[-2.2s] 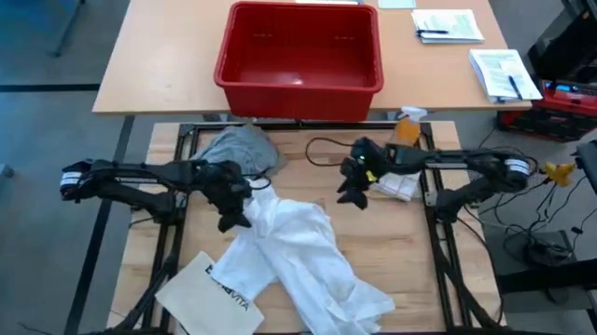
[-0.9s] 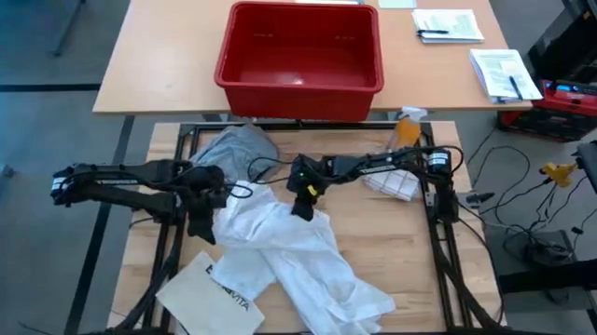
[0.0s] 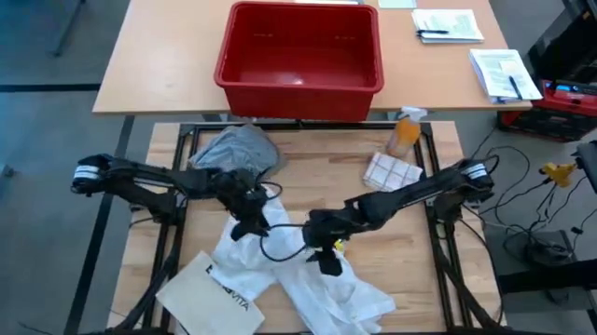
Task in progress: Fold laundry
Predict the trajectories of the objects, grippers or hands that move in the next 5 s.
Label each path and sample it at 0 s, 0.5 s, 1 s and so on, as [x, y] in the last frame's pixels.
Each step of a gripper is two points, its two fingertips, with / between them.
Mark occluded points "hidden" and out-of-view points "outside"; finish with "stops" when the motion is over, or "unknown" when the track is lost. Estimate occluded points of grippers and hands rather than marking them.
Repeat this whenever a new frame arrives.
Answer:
left gripper: [267, 237]/[271, 229] [271, 236]/[274, 230] [272, 237]/[275, 231] [271, 235]/[274, 229] [267, 231]/[271, 224] [253, 241]/[256, 235] [243, 250]/[246, 244] [239, 250]/[243, 245] stops
right gripper: [307, 261]/[308, 249] [302, 235]/[300, 226] [299, 237]/[296, 228] [301, 231]/[299, 221] [303, 229]/[300, 220] [291, 246]/[287, 235] [280, 259]/[276, 245] [276, 261]/[272, 248] [271, 263]/[268, 250] stops

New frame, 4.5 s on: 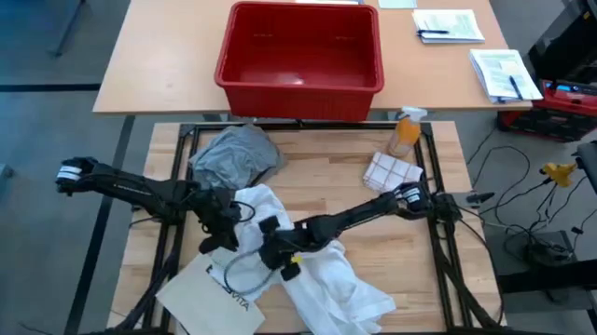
white button-up shirt: [297, 263] [297, 263] [297, 263] [297, 263] [297, 263] [297, 263] [297, 263] [297, 262] [297, 260] [299, 257] [303, 251]
left gripper: [235, 251]/[239, 246] [236, 250]/[240, 245] [237, 250]/[240, 244] [238, 250]/[240, 243] [238, 249]/[241, 243] [238, 248]/[242, 242] [239, 248]/[242, 241] [240, 248]/[243, 240] [242, 243]/[246, 236] [234, 231]/[238, 224] [236, 229]/[240, 223]
right gripper: [272, 265]/[267, 253] [271, 264]/[266, 253] [269, 262]/[265, 252] [267, 259]/[264, 250] [266, 257]/[263, 248] [266, 255]/[264, 246] [267, 253]/[265, 245] [265, 251]/[263, 245] [267, 242]/[266, 237] [290, 212]/[289, 207] [320, 180]/[319, 175]

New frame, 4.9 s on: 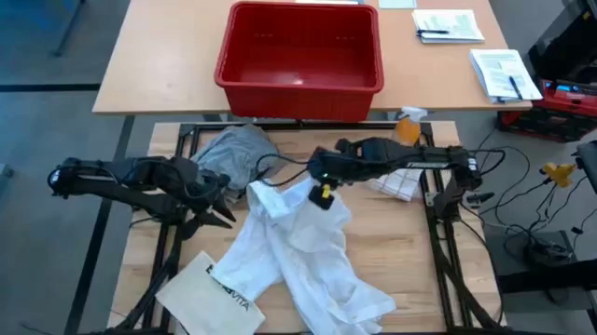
white button-up shirt: [302, 252] [307, 246] [308, 244] [309, 243] stops
left gripper: [231, 228]/[236, 221] [254, 234]/[257, 227] [247, 234]/[250, 229] [239, 235]/[243, 230] [232, 236]/[236, 232] [224, 236]/[228, 231] [226, 234]/[231, 228] [231, 227]/[239, 218] [240, 218]/[250, 209] [222, 213]/[230, 205] [217, 212]/[225, 203]
right gripper: [313, 184]/[312, 180] [347, 161]/[345, 157] [353, 159]/[350, 155] [358, 157]/[356, 153] [364, 154]/[361, 151] [368, 162]/[365, 158] [369, 159]/[365, 155] [361, 159]/[357, 153] [329, 175]/[324, 169] [302, 184]/[298, 180] [301, 170]/[296, 165]

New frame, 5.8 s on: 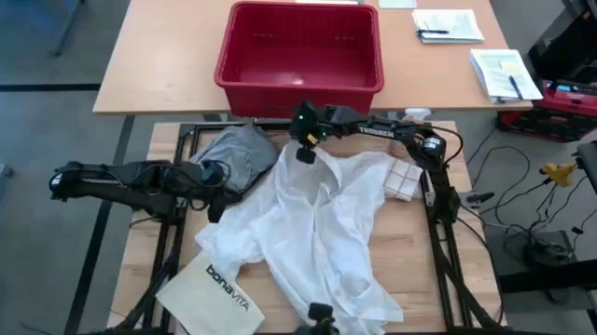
white button-up shirt: [310, 234] [310, 235] [310, 235] [308, 236] [302, 239] [296, 242] stops
left gripper: [209, 210]/[215, 201] [212, 219]/[221, 210] [235, 223]/[243, 215] [240, 227]/[245, 221] [219, 228]/[222, 224] [213, 226]/[218, 221] [225, 224]/[234, 217] [266, 231]/[275, 223] [285, 234]/[293, 227] stops
right gripper: [298, 146]/[295, 142] [298, 154]/[294, 151] [294, 159]/[288, 154] [311, 172]/[305, 166] [332, 185]/[329, 176] [345, 201]/[346, 190] [360, 211]/[358, 203] [362, 204]/[360, 197] [358, 196]/[355, 190] [353, 186]/[350, 181] [355, 173]/[352, 168]

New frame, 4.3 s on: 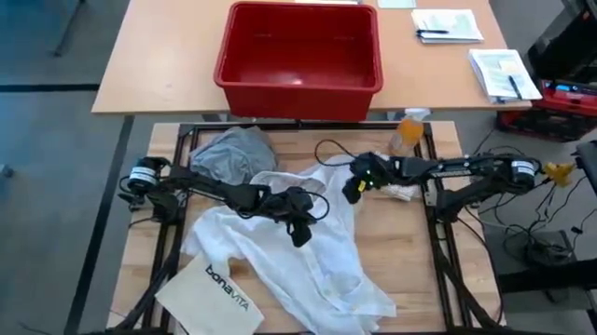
left gripper: [288, 234]/[294, 228] [288, 233]/[293, 228] [286, 228]/[292, 223] [280, 204]/[289, 199] [272, 179]/[280, 173] [266, 171]/[271, 167] [265, 170]/[270, 166] [264, 176]/[271, 172] [257, 190]/[265, 185] [254, 195]/[259, 190] [254, 195]/[258, 191]
right gripper: [353, 191]/[350, 186] [354, 178]/[351, 173] [354, 167]/[351, 162] [347, 166]/[343, 162] [327, 175]/[321, 170] [314, 174]/[308, 169] [325, 164]/[320, 161] [331, 157]/[326, 154] [332, 159]/[327, 156] [333, 158]/[329, 156] [334, 147]/[330, 144]

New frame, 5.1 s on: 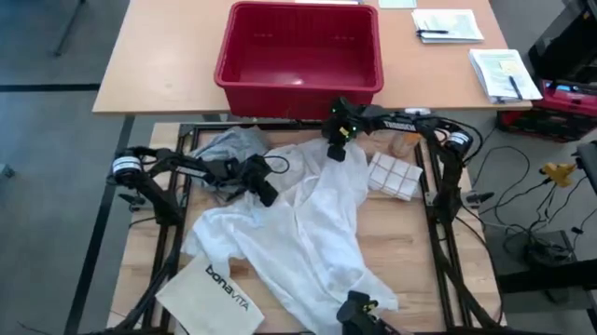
left gripper: [254, 195]/[258, 191] [254, 195]/[258, 191] [248, 202]/[253, 197] [242, 209]/[248, 203] [238, 214]/[245, 208] [241, 211]/[246, 207] [237, 214]/[243, 209] [240, 234]/[250, 224] [247, 269]/[259, 257] [262, 287]/[271, 277] [267, 294]/[274, 285]
right gripper: [334, 144]/[330, 141] [332, 147]/[327, 143] [336, 145]/[331, 142] [339, 144]/[335, 140] [343, 142]/[339, 138] [346, 138]/[343, 135] [354, 153]/[351, 147] [360, 192]/[359, 181] [361, 231]/[359, 218] [360, 226]/[358, 218] [363, 221]/[360, 216]

